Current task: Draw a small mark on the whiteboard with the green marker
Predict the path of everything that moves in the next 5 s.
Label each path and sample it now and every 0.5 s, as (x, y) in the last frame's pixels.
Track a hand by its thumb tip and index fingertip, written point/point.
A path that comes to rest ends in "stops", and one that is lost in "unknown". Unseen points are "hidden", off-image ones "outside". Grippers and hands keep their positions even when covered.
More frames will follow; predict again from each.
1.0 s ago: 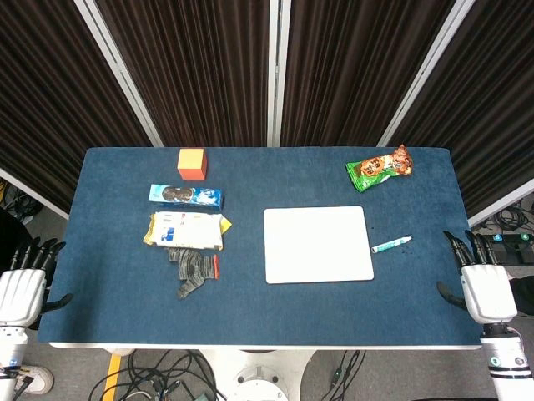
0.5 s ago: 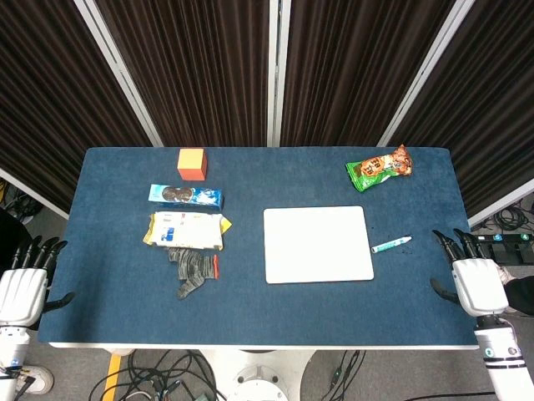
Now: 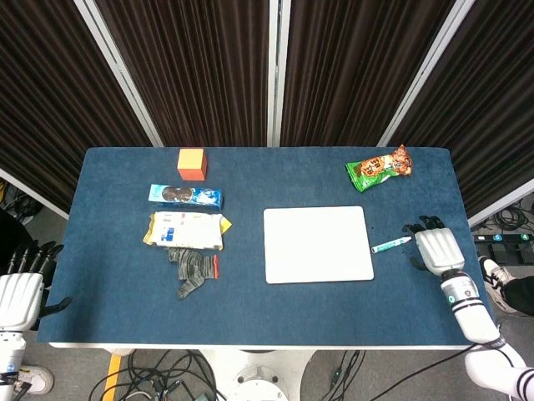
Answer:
green marker: (391, 245) (391, 245) (391, 245) (391, 244) (375, 239) (339, 231) (315, 226) (298, 246) (307, 239) (309, 239) (317, 245)
right robot hand: (411, 258)/(403, 228) (387, 252)/(376, 231) (385, 249)/(374, 230) (384, 246)/(373, 230) (370, 241)/(361, 227) (336, 233)/(333, 222) (314, 227)/(313, 217) (295, 249)/(293, 238) (304, 242)/(303, 231) (307, 241)/(306, 231) (314, 248)/(312, 238)

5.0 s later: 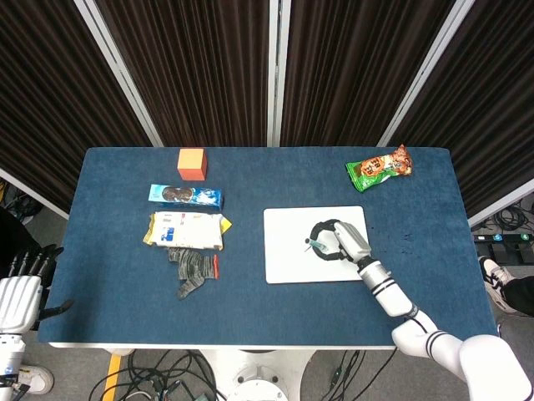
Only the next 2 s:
green marker: (317, 245) (348, 241) (394, 241) (391, 241) (389, 237)
right robot hand: (314, 248)/(312, 238) (342, 245)/(340, 235) (387, 244)/(376, 229) (384, 243)/(374, 229) (395, 244)/(384, 225)

